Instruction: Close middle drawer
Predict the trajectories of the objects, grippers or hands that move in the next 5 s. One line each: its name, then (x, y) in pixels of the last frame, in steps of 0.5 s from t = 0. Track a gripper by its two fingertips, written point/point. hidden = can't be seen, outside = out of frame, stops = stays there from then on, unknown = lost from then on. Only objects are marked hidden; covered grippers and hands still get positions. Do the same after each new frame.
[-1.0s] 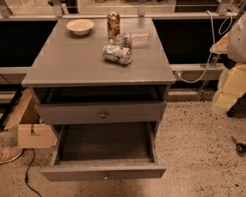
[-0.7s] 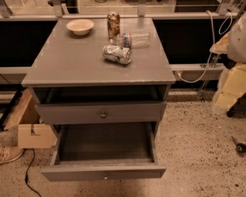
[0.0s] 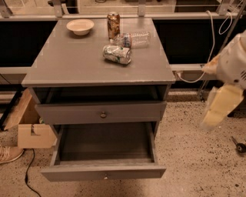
robot gripper: (202, 69)/(204, 128) (184, 107)/(178, 160) (176, 122)/(168, 174) (172, 128)/(165, 179) (165, 140)/(162, 187) (155, 154)/(156, 193) (145, 175)/(146, 189) (145, 178)/(146, 185) (146, 180)/(147, 184) (147, 180)/(148, 185) (145, 178)/(146, 181)

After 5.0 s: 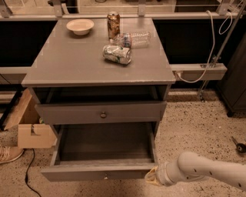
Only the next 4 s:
grey wooden drawer with knob: (105, 151) (106, 146) (106, 145) (106, 143) (106, 140) (106, 135) (106, 131) (106, 128) (106, 127)
robot gripper: (145, 178)/(146, 181) (142, 173)/(143, 176) (141, 171)/(142, 174) (139, 166)/(140, 169) (138, 159)/(138, 161) (136, 151)/(136, 154) (135, 144)/(135, 146) (135, 139)/(136, 142) (137, 137)/(137, 140)

